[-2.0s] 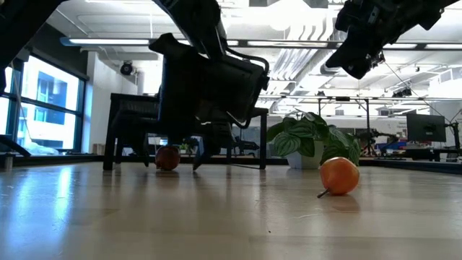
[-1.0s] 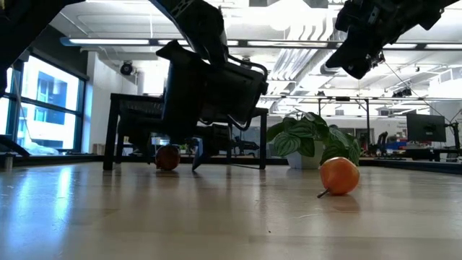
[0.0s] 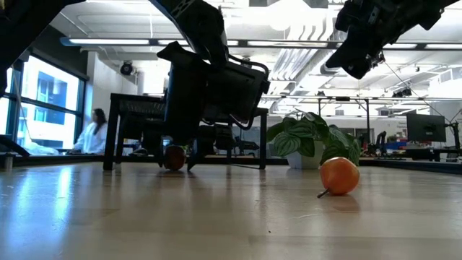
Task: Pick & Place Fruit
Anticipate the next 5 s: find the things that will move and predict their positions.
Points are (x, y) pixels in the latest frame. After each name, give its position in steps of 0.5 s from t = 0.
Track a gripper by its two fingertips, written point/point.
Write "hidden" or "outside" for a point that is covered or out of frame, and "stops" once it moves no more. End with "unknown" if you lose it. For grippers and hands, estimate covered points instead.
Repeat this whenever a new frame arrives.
dark red round fruit: (174, 157) (179, 157) (182, 157) (186, 157) (200, 157) (229, 141) (268, 97) (286, 53) (260, 51) (237, 54) (222, 69)
robot's left gripper: (162, 165)/(187, 168) (168, 167)/(186, 169) (175, 169)/(185, 169) (180, 170)/(186, 170) (193, 170)/(199, 171) (218, 157)/(225, 157) (262, 113)/(269, 111) (293, 49)/(300, 46) (275, 39)/(280, 37) (228, 60)/(233, 60) (215, 73)/(219, 73)

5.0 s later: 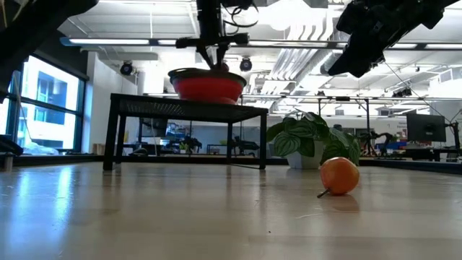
robot's left gripper: (215, 73)/(219, 73) (218, 80)/(222, 80) (220, 80)/(224, 79) (219, 80)/(228, 79) (223, 70)/(237, 67) (239, 50)/(253, 45) (273, 8)/outside outside outside (334, 20)/outside (337, 23)/outside
robot's right gripper: (329, 73)/(329, 73) (329, 73)/(329, 73) (329, 73)/(329, 73) (329, 73)/(329, 73) (330, 71)/(330, 71) (333, 61)/(333, 61) (332, 49)/(332, 49) (327, 42)/(327, 42) (346, 35)/(346, 35) (351, 44)/(351, 44) (350, 47)/(350, 47)

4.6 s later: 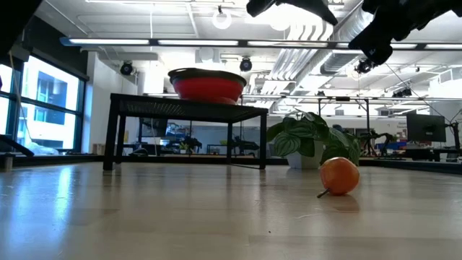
robot's left gripper: (336, 21)/outside (340, 21)/outside (330, 38)/(367, 13) (333, 95)/(375, 76) (312, 129)/(354, 116) (298, 141)/(363, 121) (304, 155)/(374, 137) (319, 185)/(397, 171) (321, 188)/(398, 175) (327, 188)/(386, 178) (334, 187)/(377, 180)
robot's right gripper: (350, 46)/(350, 46) (350, 47)/(350, 47) (351, 46)/(351, 46) (348, 52)/(348, 52) (348, 54)/(348, 54) stops

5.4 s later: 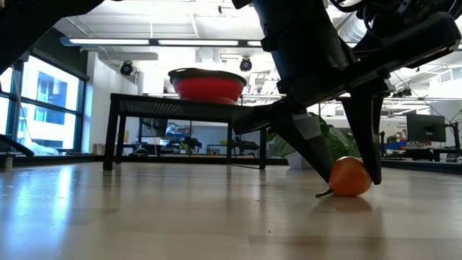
orange fruit with stem: (349, 177) (350, 177) (351, 177) (356, 164) (366, 142) (333, 79) (286, 31) (243, 36) (210, 57) (204, 67) hidden
robot's left gripper: (338, 187)/(372, 181) (339, 187)/(372, 181) (339, 187)/(373, 181) (340, 187)/(374, 181) (355, 157)/(387, 149) (324, 96)/(348, 86) (282, 29)/(297, 21) (234, 43)/(245, 41) (208, 60)/(217, 60) (200, 70)/(209, 72) (201, 72)/(211, 73)

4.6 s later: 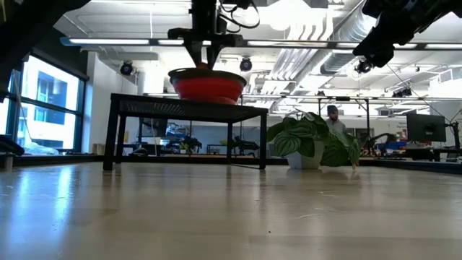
robot's left gripper: (200, 71)/(209, 72) (201, 72)/(213, 74) (206, 71)/(220, 72) (232, 60)/(233, 60) (272, 34)/(273, 34) (292, 15)/(293, 14) (295, 12)/(295, 12) outside (326, 27)/(326, 27) (305, 31)/(306, 31) (319, 16)/(319, 16)

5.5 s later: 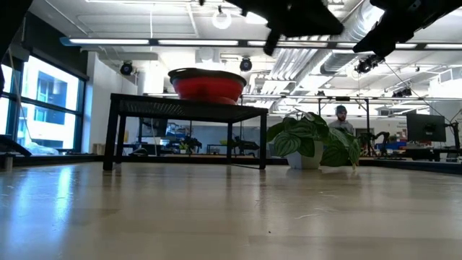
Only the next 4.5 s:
robot's left gripper: (348, 28)/(348, 28) (273, 11)/(273, 11) (207, 18)/(207, 18) (157, 24)/(157, 23) (122, 28)/(122, 28) (110, 21)/(110, 20) (109, 24)/(109, 24) (109, 28)/(108, 27) (109, 29)/(108, 29) (108, 32)/(108, 31)
robot's right gripper: (354, 50)/(354, 50) (352, 47)/(352, 47) (350, 52)/(350, 52) (351, 55)/(351, 55) (351, 55)/(351, 55) (363, 22)/(363, 23) (401, 1)/(401, 1) (402, 12)/(402, 12) (377, 18)/(377, 18) (355, 58)/(355, 58)

